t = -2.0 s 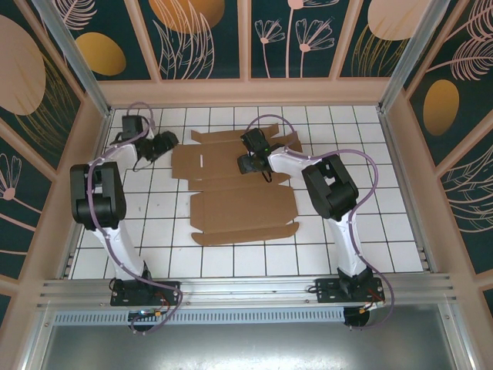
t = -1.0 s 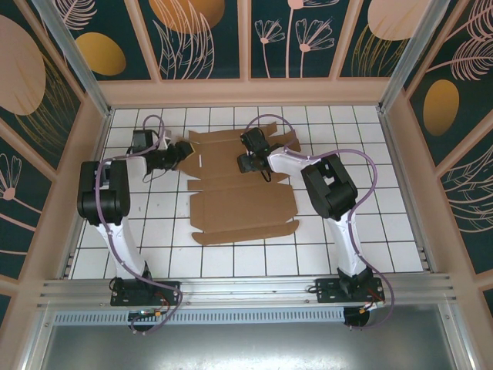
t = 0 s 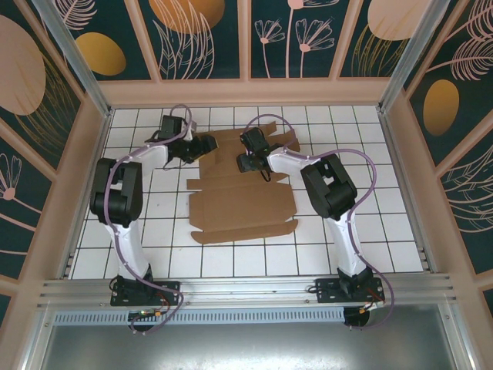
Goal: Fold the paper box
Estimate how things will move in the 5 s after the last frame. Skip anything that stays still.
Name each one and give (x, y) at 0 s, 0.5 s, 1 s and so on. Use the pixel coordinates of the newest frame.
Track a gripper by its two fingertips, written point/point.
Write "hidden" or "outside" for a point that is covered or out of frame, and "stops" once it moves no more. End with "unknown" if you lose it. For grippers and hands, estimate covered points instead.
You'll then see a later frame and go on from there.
robot's left gripper: (203, 153)/(215, 146) (185, 150)/(193, 147) (186, 152)/(186, 152) (184, 156)/(194, 157) (169, 157)/(187, 152) (180, 186)/(199, 179) (192, 177)/(207, 170) (208, 175)/(220, 167) (195, 138)/(210, 132) (235, 175)/(235, 174) (231, 192)/(231, 192)
robot's right gripper: (244, 165)/(257, 160) (244, 165)/(257, 160) (244, 164)/(257, 160) (244, 164)/(257, 160) (244, 164)/(257, 160) (244, 164)/(257, 160) (244, 164)/(257, 160) (244, 164)/(257, 160) (246, 164)/(259, 161) (269, 161)/(270, 161) (261, 163)/(261, 163)

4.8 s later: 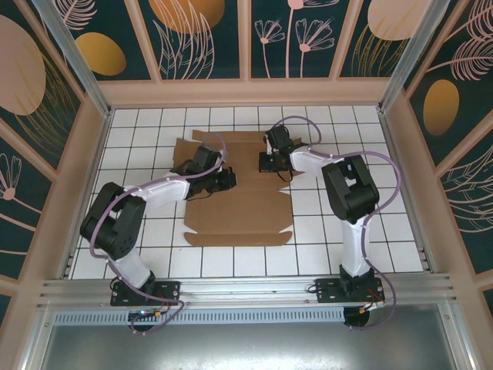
brown cardboard box blank: (238, 186) (236, 176) (241, 175) (243, 175) (243, 175) (243, 175) (246, 174) (247, 174) (245, 172) (246, 167) (251, 161)
robot's left gripper: (234, 181)/(234, 181) (226, 181)/(226, 181) (223, 167)/(224, 167) (215, 170)/(217, 170) (218, 170)/(218, 170) (220, 170)/(220, 170) (230, 174)/(231, 174) (239, 181)/(239, 181) (227, 157)/(227, 157) (227, 141)/(229, 134) (230, 130)/(232, 122)
robot's right gripper: (264, 165)/(264, 165) (267, 164)/(267, 164) (270, 186)/(281, 186) (291, 153)/(307, 159) (284, 160)/(292, 165) (289, 165)/(290, 166) (283, 147)/(284, 147) (274, 144)/(275, 143) (270, 140)/(270, 140) (266, 136)/(267, 135) (265, 137)/(265, 136)

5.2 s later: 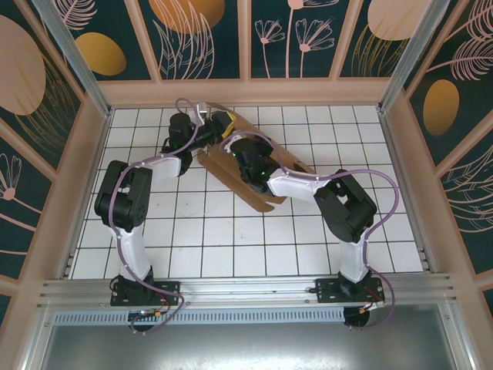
brown cardboard box blank: (253, 159) (248, 161) (243, 162) (238, 164) (240, 169) (243, 174) (245, 177) (244, 178) (241, 179) (234, 178) (227, 178)
robot's left gripper: (232, 124)/(234, 117) (219, 126)/(224, 118) (208, 135)/(214, 129) (212, 175)/(215, 171) (209, 186)/(209, 185) (208, 185)/(209, 185) (208, 185)/(209, 185) (208, 185)/(208, 185) (209, 176)/(212, 171) (231, 127)/(237, 118) (239, 129)/(245, 119)
robot's right gripper: (264, 138)/(264, 137) (258, 126)/(259, 125) (257, 126)/(258, 125) (268, 140)/(268, 140) (284, 163)/(289, 164) (289, 166)/(294, 167) (292, 169)/(302, 170) (297, 171)/(300, 171) (289, 165)/(290, 165) (271, 145)/(271, 145) (262, 142)/(263, 141)

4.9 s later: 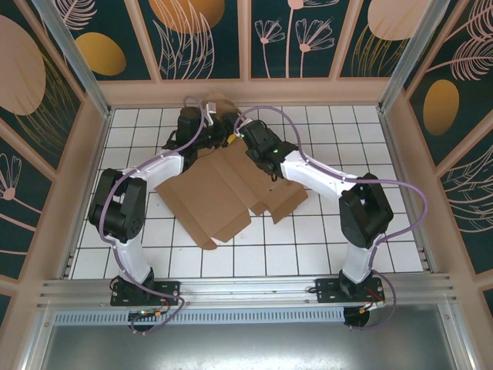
robot's left gripper: (239, 131)/(244, 121) (242, 128)/(244, 122) (240, 128)/(241, 127) (226, 139)/(226, 138) (225, 140)/(225, 140) (226, 148)/(227, 144) (233, 149)/(233, 146) (226, 146)/(226, 146) (211, 140)/(211, 140) stops
robot's right gripper: (265, 141)/(265, 140) (260, 142)/(261, 141) (252, 149)/(262, 137) (256, 139)/(273, 131) (256, 158)/(270, 152) (253, 160)/(263, 156) (252, 161)/(261, 157) (255, 155)/(271, 149) (267, 142)/(283, 140) (262, 143)/(275, 147) (257, 135)/(268, 142)

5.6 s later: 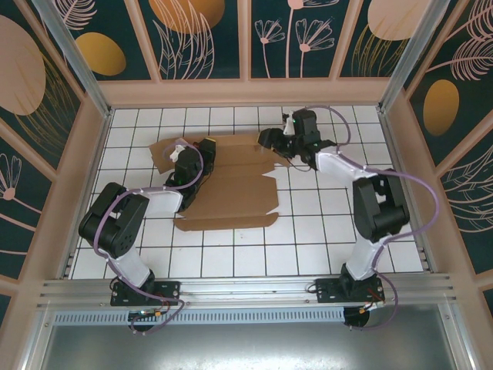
robot's right gripper: (259, 139)/(268, 145) (271, 168)/(275, 169) (265, 162)/(274, 164) (255, 164)/(261, 167) (255, 173)/(263, 174) (309, 138)/(314, 139) (290, 146)/(295, 144) (277, 159)/(279, 156) (277, 157)/(279, 155) (278, 154)/(281, 147) (269, 159)/(272, 153)

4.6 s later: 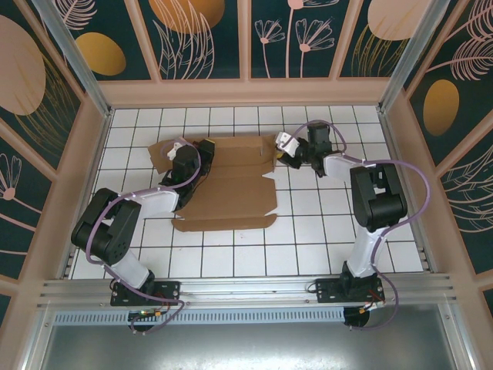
robot's right gripper: (278, 155)/(281, 148) (268, 160)/(271, 153) (260, 163)/(263, 156) (269, 164)/(275, 151) (263, 166)/(275, 146) (261, 158)/(268, 151) (261, 147)/(263, 146) (260, 145)/(261, 145) (257, 143)/(259, 143) (260, 145)/(261, 145) (269, 142)/(271, 142)

